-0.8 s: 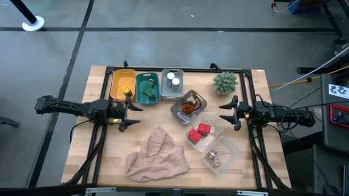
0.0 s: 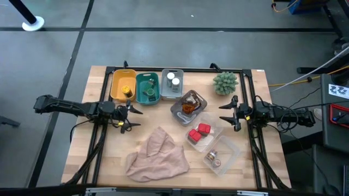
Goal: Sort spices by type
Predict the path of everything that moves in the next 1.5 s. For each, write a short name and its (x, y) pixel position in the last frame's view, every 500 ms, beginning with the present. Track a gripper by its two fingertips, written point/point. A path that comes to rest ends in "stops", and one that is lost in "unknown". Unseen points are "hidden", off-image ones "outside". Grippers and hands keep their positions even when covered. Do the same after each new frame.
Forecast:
robot's left gripper: (143, 115)/(141, 125) (141, 111)/(139, 122) (139, 104)/(138, 115) (138, 101)/(139, 111)

